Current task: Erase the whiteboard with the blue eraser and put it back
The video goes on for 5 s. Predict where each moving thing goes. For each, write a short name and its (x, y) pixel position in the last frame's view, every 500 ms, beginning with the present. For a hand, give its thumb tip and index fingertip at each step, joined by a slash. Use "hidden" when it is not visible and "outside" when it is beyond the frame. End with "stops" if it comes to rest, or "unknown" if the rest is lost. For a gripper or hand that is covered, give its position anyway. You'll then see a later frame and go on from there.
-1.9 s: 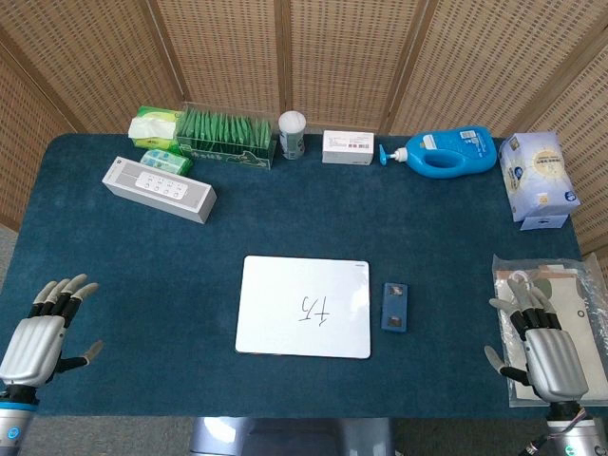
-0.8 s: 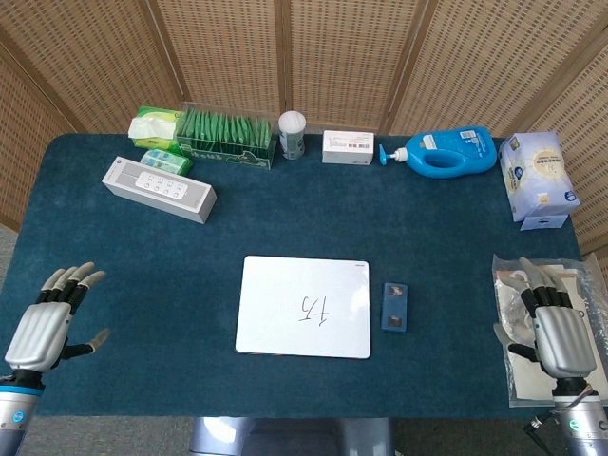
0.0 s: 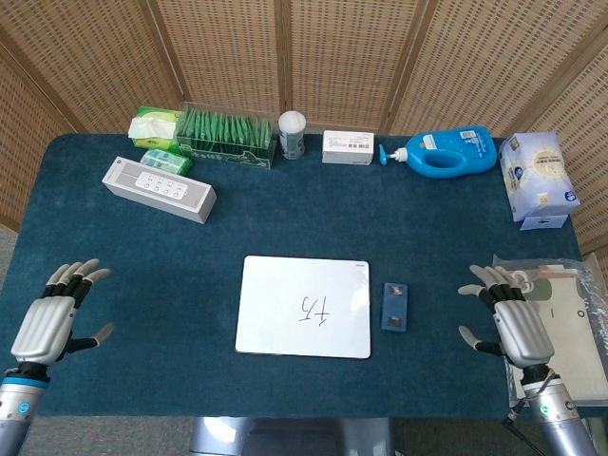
blue eraser: (394, 307) (394, 307) (394, 307) (394, 307) (394, 307) (396, 307) (403, 308) (408, 308) stops
right robot hand: (461, 328)/(459, 291) (411, 329)/(407, 295) (384, 324)/(384, 293) (366, 321)/(370, 293) (363, 321)/(369, 295) (366, 316)/(378, 295) (380, 311)/(397, 295) (388, 307)/(402, 288) (398, 312)/(397, 284) (413, 320)/(400, 288) (420, 323)/(406, 291)

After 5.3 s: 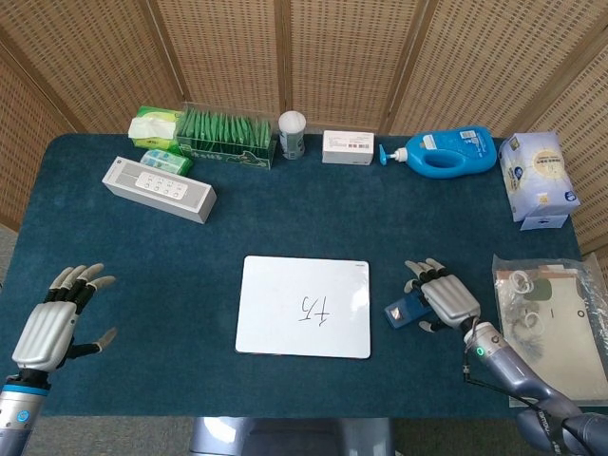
blue eraser: (409, 309) (409, 309) (409, 310) (406, 307) (396, 303) (373, 309) (332, 318) (307, 316) (302, 319) (306, 321) (318, 315)
left robot hand: (116, 330)/(114, 278) (115, 330)/(113, 279) (113, 331)/(111, 279) (114, 329)/(112, 278) (114, 326)/(112, 275) (111, 322)/(110, 271) (107, 319)/(105, 268) (105, 319)/(103, 267) (104, 320)/(102, 268) (103, 321)/(101, 269) (108, 320)/(106, 268)
right robot hand: (421, 323)/(407, 291) (420, 323)/(408, 293) (417, 322)/(406, 294) (412, 319)/(403, 292) (401, 317)/(393, 288) (377, 323)/(370, 293) (338, 331)/(330, 302) (314, 329)/(304, 301) (309, 331)/(299, 304) (313, 332)/(302, 306) (326, 326)/(315, 299)

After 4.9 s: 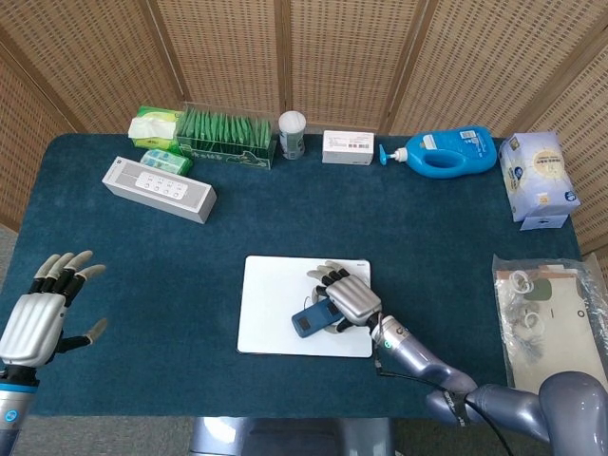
blue eraser: (317, 317) (314, 312) (317, 310) (334, 303) (317, 304) (326, 298) (340, 291) (324, 299) (328, 297) (352, 293) (345, 295)
right robot hand: (325, 328)/(314, 301) (322, 322)/(311, 297) (324, 320)/(315, 295) (341, 314)/(332, 287) (323, 315)/(314, 289) (332, 309)/(324, 283) (346, 302)/(338, 276) (330, 310)/(322, 284) (335, 309)/(327, 282) (359, 305)/(352, 277) (352, 307)/(344, 280)

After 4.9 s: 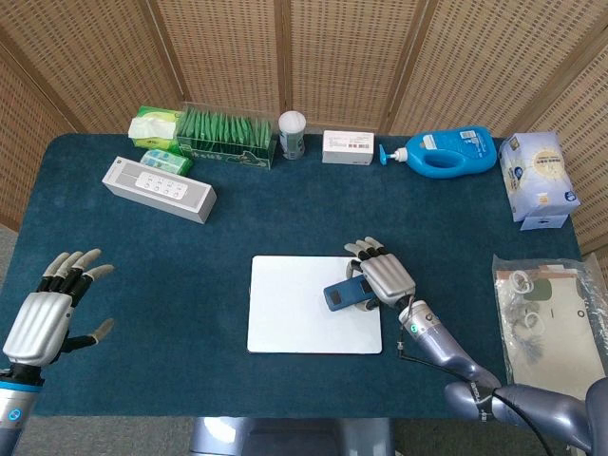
blue eraser: (350, 293) (327, 307) (353, 293) (352, 290) (317, 306) (327, 313) (351, 308) (334, 303) (322, 302) (333, 299) (356, 294)
right robot hand: (356, 304)/(349, 277) (333, 318)/(325, 292) (359, 304)/(352, 277) (358, 302)/(352, 275) (324, 317)/(316, 291) (333, 325)/(325, 298) (357, 319)/(350, 293) (342, 314)/(333, 288) (329, 313)/(321, 287) (339, 312)/(333, 284) (362, 307)/(356, 279)

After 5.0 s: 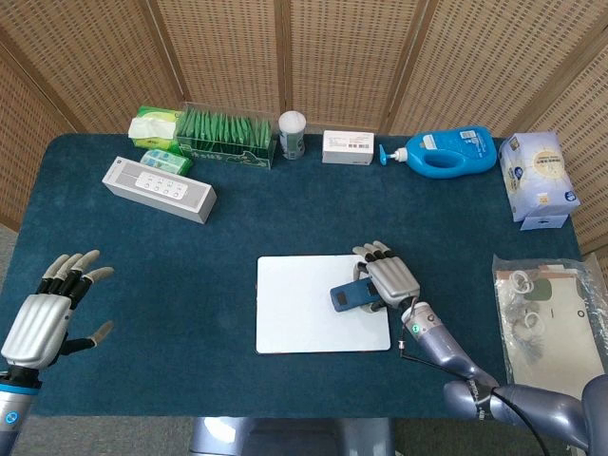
blue eraser: (356, 294) (371, 285) (344, 314) (328, 307) (319, 303) (324, 298) (348, 283) (344, 287) (338, 299) (363, 295) (359, 291)
left robot hand: (112, 322)/(112, 270) (123, 321)/(124, 269) (117, 322)/(118, 270) (117, 323)/(117, 272) (114, 325)/(114, 273) (113, 324)/(113, 272) (115, 324)/(116, 272) (115, 325)/(115, 273) (115, 325)/(115, 273) (118, 322)/(119, 271) (119, 322)/(121, 271)
right robot hand: (362, 307)/(356, 279) (375, 299)/(371, 270) (351, 328)/(343, 299) (333, 320)/(327, 291) (324, 316)/(319, 288) (329, 310)/(324, 283) (352, 296)/(349, 268) (348, 300)/(345, 272) (343, 312)/(339, 284) (366, 308)/(364, 280) (363, 304)/(360, 276)

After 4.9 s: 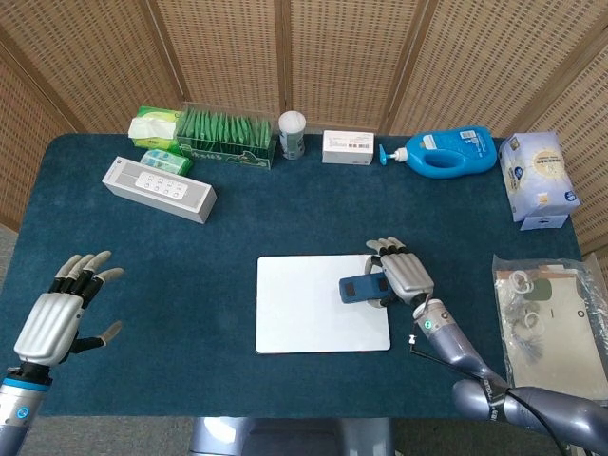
blue eraser: (365, 288) (334, 305) (355, 304) (390, 281) (355, 300) (344, 304) (389, 284) (408, 274) (406, 271) stops
left robot hand: (121, 322)/(123, 271) (114, 324)/(115, 272) (118, 323)/(120, 272) (122, 322)/(124, 271) (124, 323)/(126, 271) (119, 324)/(120, 273) (115, 326)/(115, 275) (116, 326)/(116, 274) (114, 323)/(114, 272) (108, 325)/(107, 275) (101, 328)/(100, 286)
right robot hand: (369, 301)/(367, 273) (339, 317)/(335, 290) (359, 317)/(356, 289) (392, 295)/(392, 266) (358, 314)/(356, 284) (348, 318)/(345, 289) (392, 298)/(391, 269) (415, 287)/(416, 254) (436, 276)/(442, 224) (488, 286)/(502, 230) (528, 316)/(561, 250)

